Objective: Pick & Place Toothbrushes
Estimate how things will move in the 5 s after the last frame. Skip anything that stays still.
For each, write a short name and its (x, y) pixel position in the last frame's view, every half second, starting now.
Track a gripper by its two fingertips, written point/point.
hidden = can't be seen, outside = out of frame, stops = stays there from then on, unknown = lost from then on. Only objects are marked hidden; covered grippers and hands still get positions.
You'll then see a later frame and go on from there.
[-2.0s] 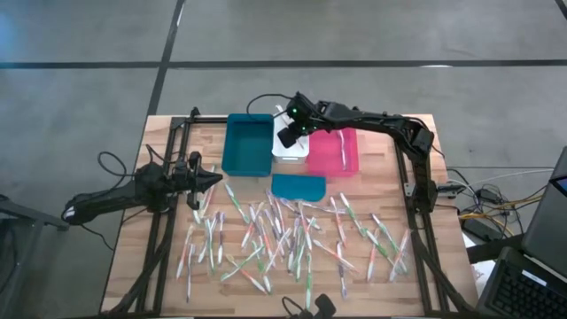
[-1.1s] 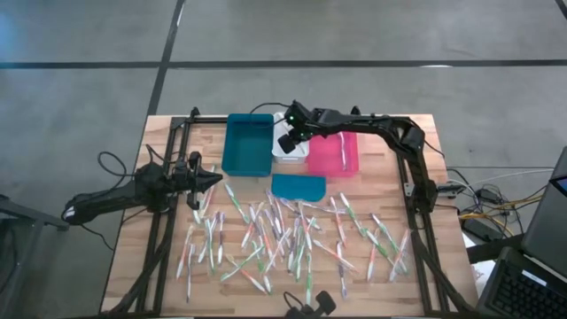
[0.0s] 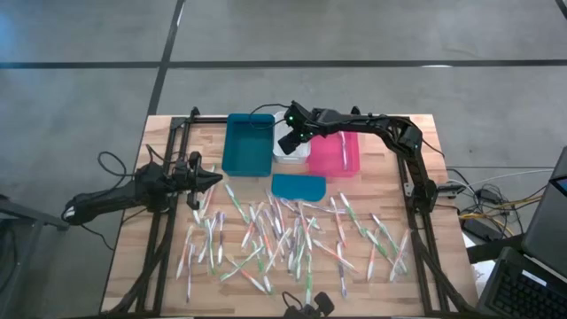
robot's left gripper: (224, 178)/(224, 180) (224, 178)/(224, 180) (224, 178)/(224, 180) (224, 178)/(224, 180) (224, 178)/(224, 180) (225, 178)/(224, 180) (226, 181)/(226, 182) (226, 181)/(226, 182) (225, 178)/(224, 179) (225, 180)/(225, 181) (227, 197)/(227, 198)
robot's right gripper: (290, 140)/(294, 138) (285, 133)/(291, 129) (286, 125)/(289, 123) (290, 137)/(290, 136) (307, 162)/(307, 162) (339, 175)/(339, 175) (360, 181)/(360, 180) (364, 177)/(364, 177) (360, 182)/(360, 182) stops

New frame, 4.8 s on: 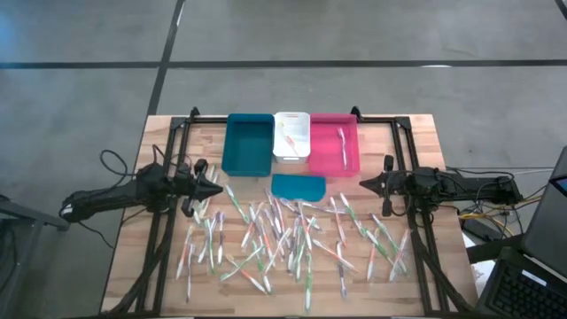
robot's left gripper: (226, 192)/(226, 194) (229, 197)/(229, 199) (232, 180)/(232, 181) (233, 165)/(233, 166) (235, 176)/(235, 176) (228, 183)/(227, 189) (233, 186)/(228, 194) (236, 192)/(230, 198) (235, 198)/(230, 202) (233, 200)/(231, 201) (229, 194)/(228, 195)

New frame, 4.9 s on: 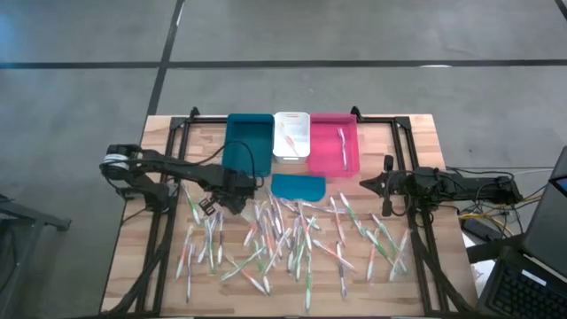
green toothbrush: (238, 201) (254, 172) (259, 143) (252, 114) (240, 107) (240, 115) (241, 127) (241, 138) (239, 141) (240, 143) (240, 146)
robot's left gripper: (229, 196)/(228, 197) (248, 179)/(247, 181) (252, 138)/(253, 140) (246, 116)/(248, 118) (239, 112)/(241, 113) (238, 120)/(240, 120) (239, 135)/(241, 136) (236, 144)/(238, 144) (234, 149)/(236, 149) (236, 151)/(239, 151) (236, 147)/(241, 149)

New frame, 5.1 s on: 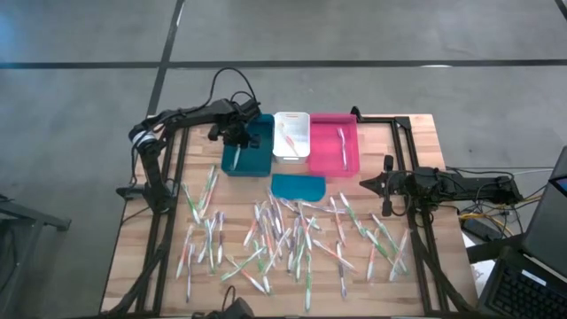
robot's left gripper: (237, 146)/(242, 147) (238, 140)/(243, 142) (241, 138)/(245, 139) (244, 143)/(248, 145) (249, 143)/(253, 146) (273, 162)/(275, 167) (277, 178)/(278, 183) (267, 180)/(268, 184) (258, 167)/(260, 172) stops
robot's right gripper: (359, 184)/(359, 184) (359, 184)/(359, 184) (359, 184)/(359, 184) (359, 183)/(359, 183) (360, 185)/(360, 185) (353, 190)/(353, 190) (338, 193)/(338, 193) (325, 203)/(325, 203) (331, 221)/(331, 221) (319, 230)/(321, 224) (315, 228)/(319, 219)

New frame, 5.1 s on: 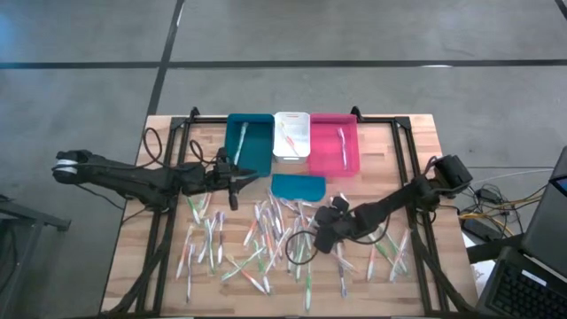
purple toothbrush: (300, 214) (300, 214) (304, 212) (308, 211) (315, 205) (333, 168) (347, 141) (344, 139) (337, 146) (330, 150) (329, 150)
robot's right gripper: (314, 227)/(318, 218) (315, 226)/(317, 222) (317, 225)/(317, 224) (324, 214)/(324, 214) (333, 207)/(333, 207) (351, 175)/(351, 174) (361, 148)/(361, 148) (355, 143)/(355, 143) (351, 148)/(351, 148) (346, 156)/(346, 156) (345, 153)/(345, 153)

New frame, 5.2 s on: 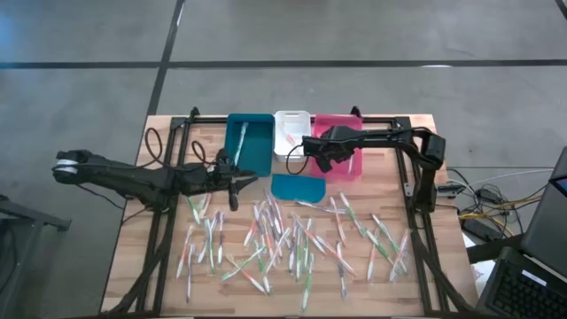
robot's left gripper: (257, 173)/(258, 178) (257, 173)/(258, 178) (256, 173)/(257, 178) (256, 174)/(257, 178) (256, 174)/(257, 178) (256, 174)/(257, 178) (256, 173)/(257, 178) (253, 168)/(255, 173) (234, 149)/(238, 152) (205, 139)/(210, 140) (214, 141)/(218, 142)
robot's right gripper: (344, 152)/(344, 152) (338, 156)/(341, 154) (354, 146)/(359, 142) (367, 146)/(367, 146) (359, 144)/(359, 144) (362, 133)/(362, 133) (361, 127)/(361, 127) (345, 157)/(345, 156) (348, 179)/(348, 179) (351, 188)/(351, 188) (351, 187)/(351, 187)

